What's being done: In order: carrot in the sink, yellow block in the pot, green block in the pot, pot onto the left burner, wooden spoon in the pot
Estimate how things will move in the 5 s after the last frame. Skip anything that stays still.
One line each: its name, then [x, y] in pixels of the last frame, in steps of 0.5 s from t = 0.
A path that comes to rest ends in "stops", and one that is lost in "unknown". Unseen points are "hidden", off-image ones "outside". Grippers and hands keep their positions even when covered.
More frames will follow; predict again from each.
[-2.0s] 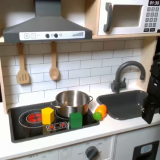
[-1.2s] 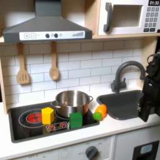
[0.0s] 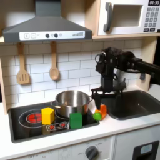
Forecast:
orange toy carrot: [100, 112] [100, 112] [100, 112] [101, 112] [102, 112] [102, 112] [104, 108] [108, 101] [116, 100] [120, 110] [120, 112]
gripper: [107, 104] [106, 105] [104, 109] [105, 108] [102, 111] [101, 114] [104, 108] [110, 98] [121, 94] [124, 94] [110, 86]

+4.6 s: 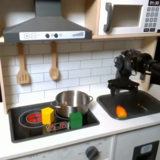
orange toy carrot: [121, 112] [120, 112] [119, 112] [118, 112] [117, 112] [119, 112] [117, 112] [119, 112] [118, 112] stops
yellow block: [48, 116] [48, 116] [48, 116] [48, 116] [48, 116] [48, 116] [48, 116] [48, 116] [47, 114] [46, 111] [44, 109]
gripper: [121, 93] [108, 86] [92, 91] [74, 96] [60, 106] [55, 115] [51, 118] [49, 114] [45, 112] [44, 112] [43, 105]

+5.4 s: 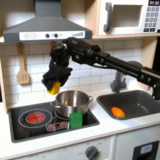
yellow block: [54, 87] [67, 85] [69, 106] [69, 104] stops
green block: [76, 120] [76, 120] [76, 120] [76, 120] [76, 120] [76, 120] [76, 120] [77, 120] [76, 120] [74, 118] [71, 103]
gripper: [52, 84] [66, 78] [68, 88] [74, 89] [73, 99] [72, 111] [77, 114] [77, 119] [75, 121] [73, 119] [67, 104]

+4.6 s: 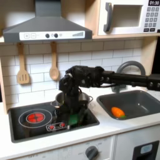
yellow block: [69, 104] [69, 104] [69, 104] [69, 104] [71, 105] [71, 105] [71, 104] [70, 105] [69, 106] [66, 107] [57, 110]
green block: [73, 117] [71, 99] [72, 90] [78, 93] [79, 108] [78, 108] [78, 108] [77, 108] [76, 109] [74, 109] [65, 111]
steel pot: [72, 104] [72, 104] [72, 104] [72, 104] [75, 104] [75, 104] [75, 104] [74, 105] [73, 106] [71, 107] [61, 110]
gripper: [71, 117] [67, 100] [71, 88] [77, 93] [82, 99] [82, 93] [83, 94] [85, 97] [87, 99] [87, 99] [77, 99]

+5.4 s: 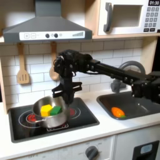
yellow block: [47, 112] [39, 113] [35, 113] [33, 112] [31, 111] stops
green block: [56, 112] [48, 115] [44, 114] [42, 113] [41, 113] [39, 112] stops
steel pot: [51, 112] [43, 114] [39, 113] [37, 112] [36, 112] stops
gripper: [67, 98] [60, 101] [56, 102] [53, 101] [51, 100] [53, 98] [59, 88] [67, 99] [68, 112] [66, 115] [65, 119]

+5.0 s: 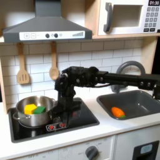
gripper: [65, 119] [66, 126] [65, 125] [68, 106] [66, 89] [65, 86] [63, 86] [55, 88] [51, 79] [53, 72] [51, 69]

